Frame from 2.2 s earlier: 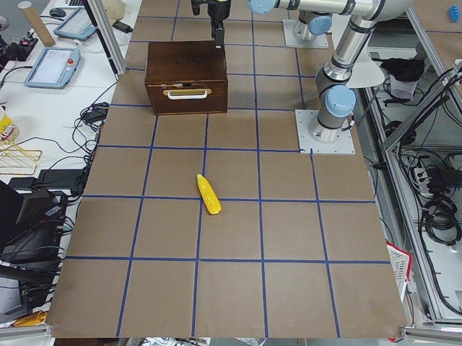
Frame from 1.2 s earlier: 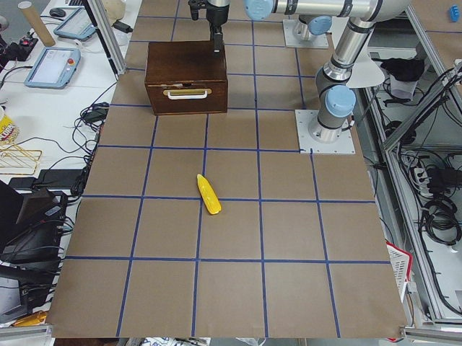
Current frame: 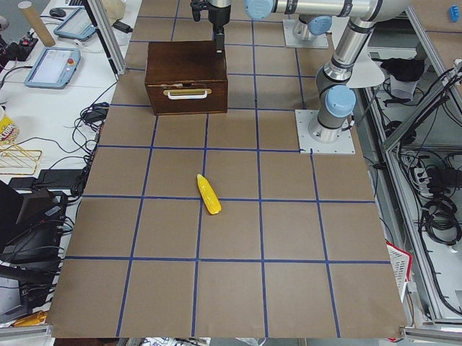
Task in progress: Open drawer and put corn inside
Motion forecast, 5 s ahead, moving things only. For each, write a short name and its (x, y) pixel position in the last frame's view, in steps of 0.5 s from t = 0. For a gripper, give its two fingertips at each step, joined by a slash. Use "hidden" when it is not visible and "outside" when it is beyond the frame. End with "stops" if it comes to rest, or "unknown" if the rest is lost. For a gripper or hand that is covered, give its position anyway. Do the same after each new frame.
black robot gripper: (219, 53)/(218, 45) (209, 67)/(208, 59) (199, 82)/(199, 74) (192, 93)/(192, 85) (189, 102)/(189, 93) (186, 110)/(186, 102) (186, 113)/(186, 104) (186, 115)/(186, 105) (185, 117)/(185, 108) (185, 120)/(185, 111) (185, 125)/(185, 116)

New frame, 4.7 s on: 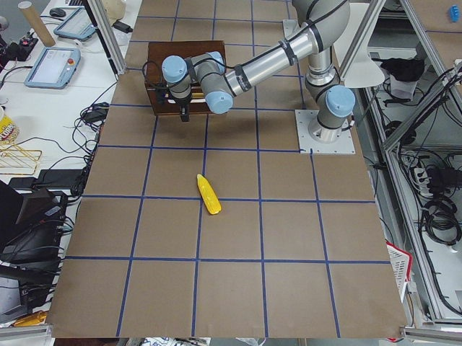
yellow corn cob: (209, 195) (209, 195) (209, 195) (209, 195) (209, 195) (209, 195) (209, 195) (209, 195) (209, 195) (206, 190) (202, 183)
wooden drawer with white handle: (187, 88) (187, 93) (187, 97) (187, 100) stops
black robot gripper: (185, 121)/(185, 112) (185, 128)/(185, 118) (185, 134)/(185, 124) (186, 139)/(186, 129) (189, 149)/(190, 139) (192, 168)/(196, 160) (196, 185)/(202, 177) (196, 194)/(210, 184) (196, 202)/(217, 191) (194, 198)/(216, 188) (191, 189)/(210, 180)

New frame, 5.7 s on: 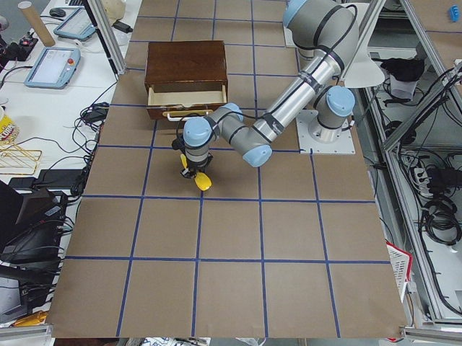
yellow corn cob: (196, 174) (190, 142) (186, 113) (183, 100) (183, 94) (185, 93) (189, 96) (192, 99) stops
black robot gripper: (187, 177)/(203, 169) (183, 145)/(193, 138) (181, 114)/(188, 108) (183, 103)/(186, 96) (185, 97)/(186, 89) (187, 94)/(186, 86) (187, 93)/(186, 84) (188, 91)/(186, 82) (190, 77)/(190, 67) (200, 60)/(200, 52) (203, 55)/(204, 47)

